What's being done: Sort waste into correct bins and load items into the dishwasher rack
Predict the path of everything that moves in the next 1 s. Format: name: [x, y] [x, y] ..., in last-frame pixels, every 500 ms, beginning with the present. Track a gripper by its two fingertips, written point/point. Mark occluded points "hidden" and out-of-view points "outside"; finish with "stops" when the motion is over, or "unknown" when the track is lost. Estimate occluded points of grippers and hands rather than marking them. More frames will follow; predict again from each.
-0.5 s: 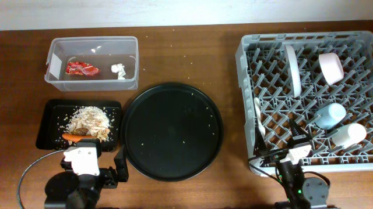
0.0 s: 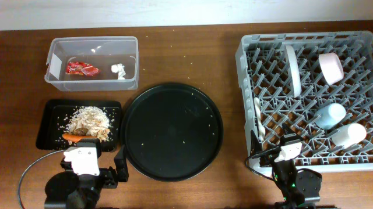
robot's left gripper: [89, 147]/[124, 147] [93, 145]/[126, 145] [98, 133]/[129, 133]

